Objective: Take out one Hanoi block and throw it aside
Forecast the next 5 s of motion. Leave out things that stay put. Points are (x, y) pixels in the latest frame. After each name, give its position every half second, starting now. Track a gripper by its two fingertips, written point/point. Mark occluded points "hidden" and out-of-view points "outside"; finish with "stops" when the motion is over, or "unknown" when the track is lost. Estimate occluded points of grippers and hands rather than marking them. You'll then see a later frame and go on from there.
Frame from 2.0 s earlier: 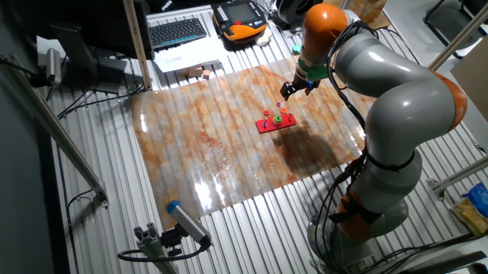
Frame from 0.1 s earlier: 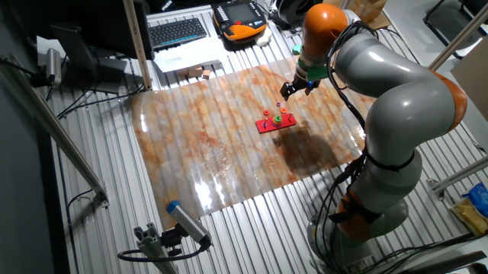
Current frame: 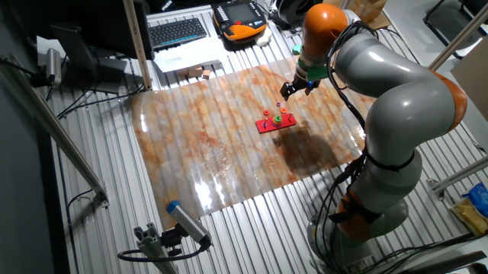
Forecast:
gripper: (286, 98)/(305, 93) (288, 98)/(303, 95) (292, 98)/(298, 97) stops

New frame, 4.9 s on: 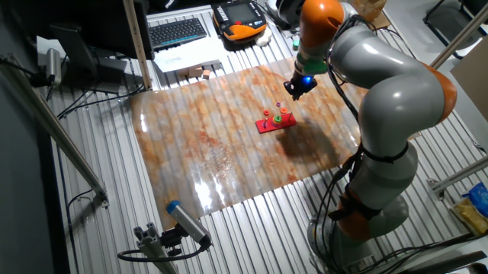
green ring: (278, 119) (278, 119) (278, 119) (278, 119) (278, 119) (278, 119) (278, 119) (278, 118) (282, 111) (287, 102) (287, 92)
gripper: (294, 98)/(296, 98) (282, 100)/(290, 99) (272, 107)/(288, 105) (271, 112)/(286, 110) (270, 115)/(285, 113) (271, 116)/(283, 115) (272, 117)/(282, 116) (273, 118)/(280, 116) (276, 114)/(283, 113) (285, 99)/(292, 98) (284, 89)/(295, 88)

